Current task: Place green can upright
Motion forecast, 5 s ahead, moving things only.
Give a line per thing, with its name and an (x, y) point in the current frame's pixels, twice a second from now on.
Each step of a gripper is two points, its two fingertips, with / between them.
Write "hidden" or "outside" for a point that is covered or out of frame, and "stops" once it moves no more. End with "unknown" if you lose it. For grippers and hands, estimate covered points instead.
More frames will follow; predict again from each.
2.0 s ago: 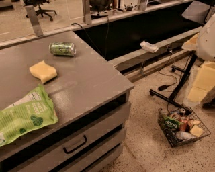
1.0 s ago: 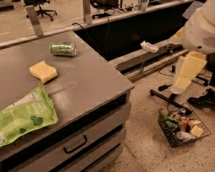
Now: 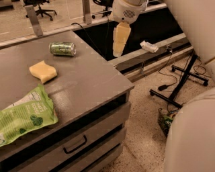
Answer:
robot gripper: (117, 55)/(110, 18) (113, 55)/(106, 18) (105, 53)/(99, 19) (95, 51)/(89, 20) (83, 51)/(79, 22) (71, 52)/(71, 25) (63, 55)/(65, 28) (58, 57)/(62, 30) (55, 61)/(59, 34) (55, 64)/(59, 36) (54, 66)/(59, 38)

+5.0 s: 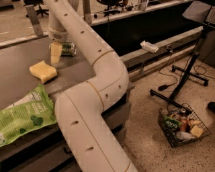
green can: (63, 49) (63, 50) (62, 53) (62, 49) (67, 44) (74, 36) (80, 31) (79, 31) (72, 29) (65, 29) (63, 30)
robot gripper: (54, 66)/(59, 38) (56, 66)/(58, 41) (56, 62)/(58, 48) (56, 58)/(59, 44) (61, 52)/(63, 39) (67, 43)/(70, 30) (71, 36)/(74, 22) (70, 36)/(73, 22) (63, 34)/(66, 19) (56, 33)/(60, 18) (54, 34)/(58, 19)

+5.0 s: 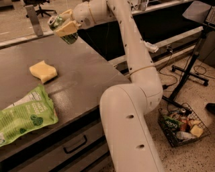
green can: (63, 30) (58, 30) (58, 31) (61, 34) (63, 37) (63, 41) (62, 46) (65, 48) (67, 49) (72, 50) (80, 51)
robot gripper: (54, 34)/(58, 19) (49, 33)/(53, 18) (48, 35)/(53, 20) (51, 38)/(56, 22) (54, 41)/(59, 24) (54, 45)/(60, 29) (54, 49)/(60, 33) (56, 51)/(63, 36) (59, 51)/(66, 37) (63, 52)/(71, 38) (72, 53)/(80, 40)

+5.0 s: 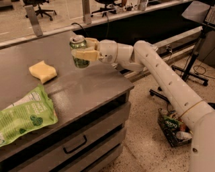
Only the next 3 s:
green can: (80, 51) (87, 54) (92, 56) (94, 58) (96, 59) (98, 59) (99, 60)
robot gripper: (72, 53)/(80, 40) (80, 55)/(89, 43) (84, 56)/(93, 45) (86, 57)/(95, 47) (89, 60)/(98, 46) (92, 63)/(102, 43) (95, 66)/(105, 41)

